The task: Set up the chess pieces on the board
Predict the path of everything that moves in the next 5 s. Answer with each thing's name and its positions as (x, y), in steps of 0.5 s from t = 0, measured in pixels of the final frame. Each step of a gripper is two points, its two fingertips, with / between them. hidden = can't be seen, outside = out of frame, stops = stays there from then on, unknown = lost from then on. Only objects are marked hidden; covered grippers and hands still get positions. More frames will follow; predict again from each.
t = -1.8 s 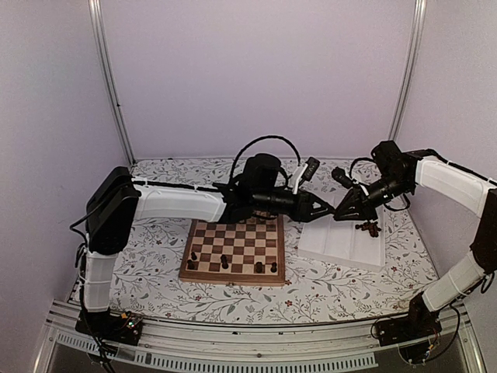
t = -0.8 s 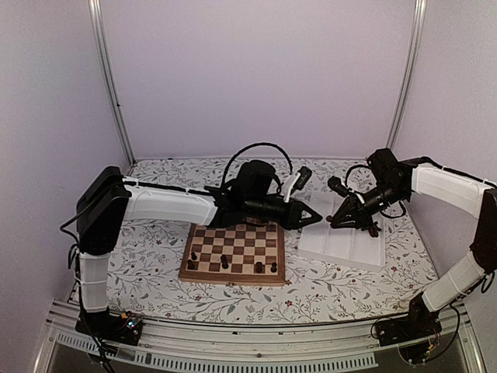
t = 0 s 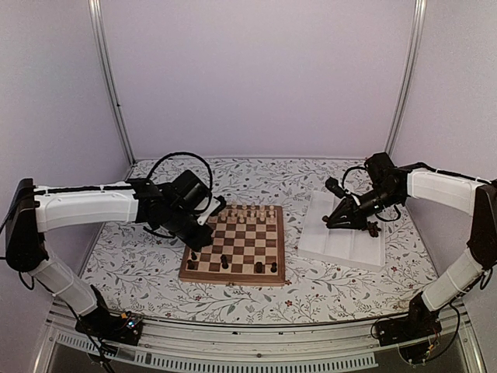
dark chess bishop: (328, 220) (328, 221) (328, 221) (328, 221) (328, 222) (308, 213) (286, 216) (283, 218) (284, 219) (286, 221) (285, 213)
robot's left gripper: (207, 241)/(209, 243) (204, 248)/(207, 250) (204, 252)/(206, 254) (202, 255)/(206, 258) (202, 250)/(208, 256) (238, 208)/(247, 212) (269, 207)/(276, 207) (277, 220)/(283, 220) (282, 221)/(286, 220) (285, 224)/(288, 222) (286, 224)/(288, 223)
robot's right gripper: (328, 226)/(328, 223) (328, 228)/(328, 225) (328, 228)/(328, 225) (328, 228)/(328, 225) (328, 228)/(328, 225) (308, 219)/(308, 216) (285, 221)/(285, 218) (284, 222)/(284, 218) (285, 224)/(284, 220) (287, 227)/(287, 223) (289, 230)/(288, 220)

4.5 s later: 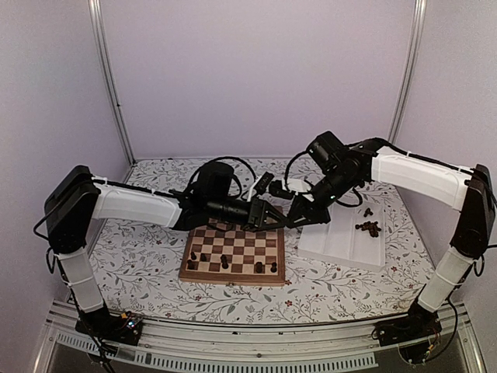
dark chess bishop: (286, 221) (285, 213) (285, 204) (284, 195) (287, 197) (288, 197) (286, 194) (274, 206) (266, 235) (271, 253) (272, 257)
robot's left gripper: (285, 223)/(288, 222) (286, 224)/(288, 223) (284, 214)/(286, 215) (281, 198)/(283, 199) (283, 197)/(285, 199) (285, 199)/(287, 200) (285, 200)/(289, 203) (244, 186)/(253, 193) (206, 181)/(217, 187) (202, 183)/(214, 188) (202, 183)/(213, 188)
robot's right gripper: (288, 227)/(287, 223) (289, 231)/(288, 219) (311, 170)/(314, 151) (305, 193)/(300, 200) (295, 194)/(290, 202) (293, 195)/(290, 200) (291, 194)/(290, 196) (277, 187)/(277, 186) (268, 239)/(269, 236) (271, 253)/(271, 250) (272, 259)/(273, 255)

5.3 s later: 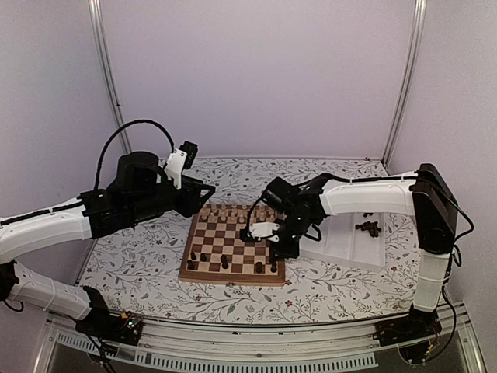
dark chess bishop: (272, 257) (272, 257) (272, 257) (272, 257) (272, 257) (272, 257) (270, 253) (256, 240) (247, 252) (245, 260) (246, 265)
robot's left gripper: (202, 184)/(213, 189) (202, 185)/(214, 190) (214, 194)/(225, 200) (252, 212)/(259, 220) (268, 243)/(273, 251) (272, 252)/(276, 257) (271, 250)/(273, 252) (257, 233)/(259, 235) (244, 249)/(246, 252) (246, 255)/(247, 257) (246, 261)/(247, 263)
robot's right gripper: (272, 260)/(273, 254) (267, 258)/(268, 246) (323, 206)/(327, 197) (345, 217)/(350, 209) (342, 224)/(347, 216) stops

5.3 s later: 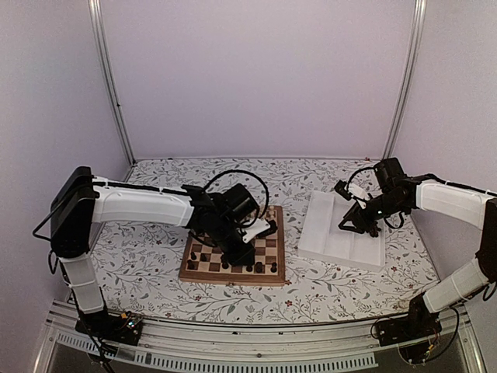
dark chess pawn: hidden hidden hidden (367, 213) (367, 213) (367, 213) (367, 213) hidden (366, 219) (364, 214) (353, 203)
dark chess pawn: hidden hidden hidden (370, 211) hidden hidden hidden hidden hidden (363, 211) (353, 200)
robot's left gripper: (250, 261)/(252, 265) (248, 263)/(252, 269) (245, 230)/(251, 239) (258, 189)/(269, 201) (269, 209)/(279, 221) (272, 212)/(281, 224) (273, 215)/(282, 227) (271, 221)/(280, 233) (268, 227)/(277, 238) (268, 226)/(277, 238) (313, 207)/(324, 217)
robot's right gripper: (340, 227)/(345, 219) (340, 227)/(345, 219) (359, 216)/(366, 209) (371, 207)/(378, 202) (366, 218)/(371, 214) (367, 218)/(372, 213) (362, 213)/(370, 208) (361, 217)/(368, 213) (364, 220)/(370, 217) (365, 209)/(369, 208) (350, 198)/(352, 198)

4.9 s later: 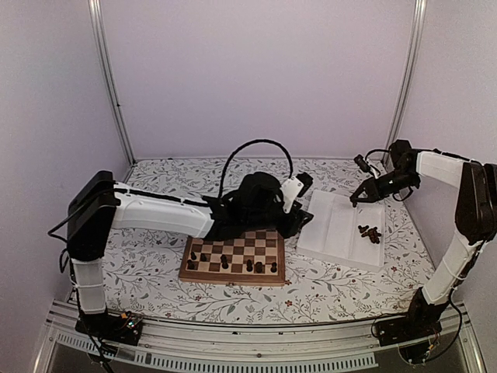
dark chess pawn: (354, 203) (348, 205) (343, 207) (346, 211) (340, 224) (310, 205) (257, 228) (227, 253) (228, 252) (229, 251) (222, 254)
dark chess pawn: (353, 200) hidden hidden hidden (338, 237) stops
robot's left gripper: (300, 207)/(311, 217) (338, 203)/(350, 211) (339, 206)/(349, 211) (342, 209)/(345, 210) (335, 227)/(337, 228) (323, 205)/(325, 206) (239, 235)/(241, 237) (224, 250)/(228, 254) (224, 245)/(230, 252) (226, 250)/(228, 252) (217, 249)/(219, 251)
robot's right gripper: (352, 199)/(355, 199) (346, 203)/(348, 204) (342, 204)/(344, 205) (342, 203)/(344, 203) (349, 199)/(352, 199) (355, 217)/(358, 213) (354, 215)/(358, 210) (354, 220)/(357, 215) stops

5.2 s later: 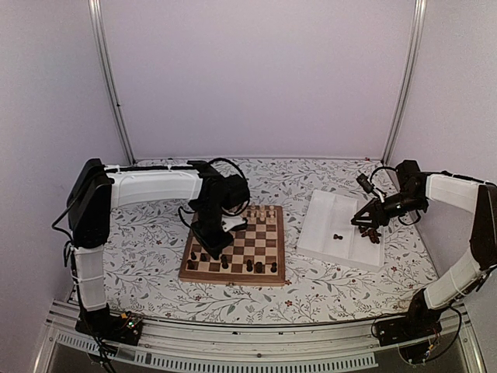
dark chess pawn: (338, 237) (338, 237) (338, 237) (338, 237) (338, 237) (338, 237) (338, 237) (337, 237) (333, 233) (320, 223) (307, 213)
robot's left gripper: (213, 255)/(215, 257) (213, 255)/(215, 257) (212, 253)/(217, 259) (209, 233)/(215, 239) (199, 150)/(223, 162) (244, 171)/(258, 181) (248, 181)/(261, 190) (251, 188)/(264, 197) (264, 201)/(276, 208) (288, 203)/(298, 207) (263, 191)/(275, 195)
robot's right gripper: (353, 222)/(356, 218) (352, 222)/(356, 218) (352, 222)/(355, 218) (355, 213)/(359, 208) (362, 195)/(371, 184) (353, 229)/(357, 217) (342, 243)/(344, 233) (340, 241)/(341, 236) (340, 234)/(341, 231) (338, 224)/(339, 220) (312, 212)/(312, 208)

